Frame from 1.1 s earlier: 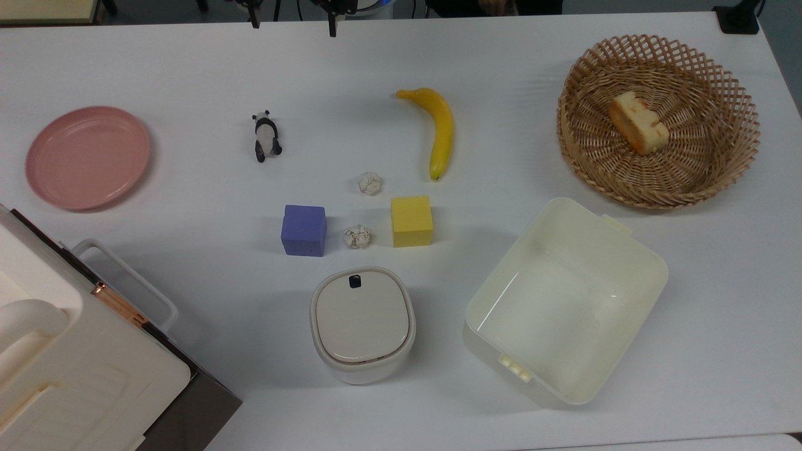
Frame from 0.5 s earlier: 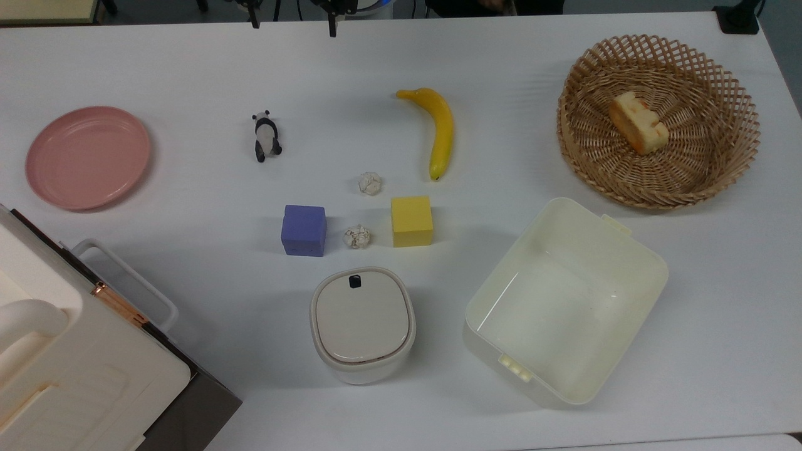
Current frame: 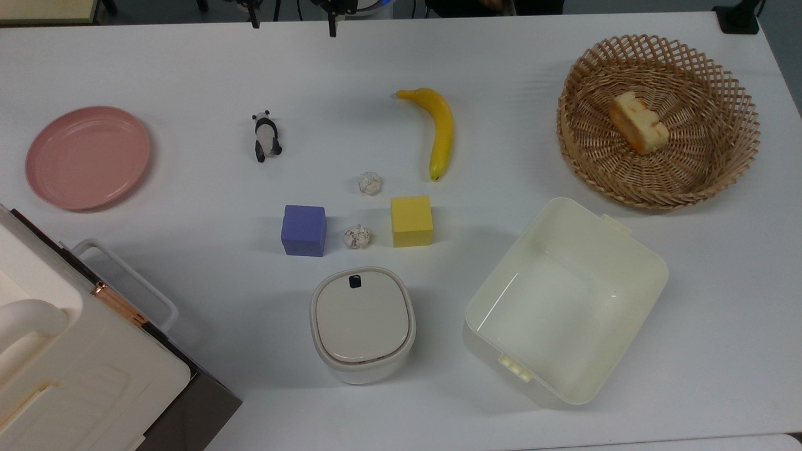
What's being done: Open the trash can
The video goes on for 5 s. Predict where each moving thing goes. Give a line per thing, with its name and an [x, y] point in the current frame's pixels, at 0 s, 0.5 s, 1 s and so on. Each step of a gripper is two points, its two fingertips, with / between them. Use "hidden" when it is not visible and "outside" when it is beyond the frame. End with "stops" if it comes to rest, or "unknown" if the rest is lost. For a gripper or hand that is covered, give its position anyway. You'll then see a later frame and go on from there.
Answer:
gripper: [262, 27]/[331, 34] [263, 30]/[332, 33] [270, 37]/[338, 38] [275, 39]/[343, 39] [274, 41]/[342, 41] [296, 49]/[324, 49] [311, 50]/[312, 50] [312, 100]/[312, 100] [325, 176]/[325, 176] [344, 230]/[344, 230] [352, 284]/[352, 284]

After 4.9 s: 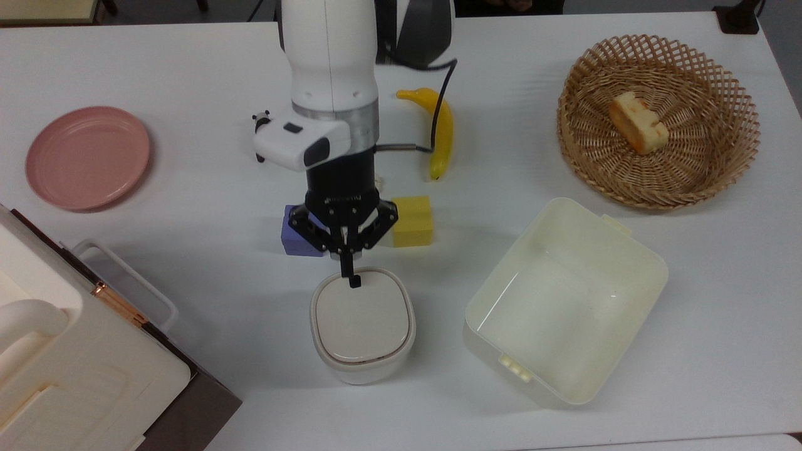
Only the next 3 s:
gripper: [348, 273]/[348, 273] [355, 290]/[356, 290] [355, 292]/[355, 292] [352, 238]/[352, 238] [342, 123]/[343, 122] [324, 48]/[335, 48] [289, 43]/[355, 39]

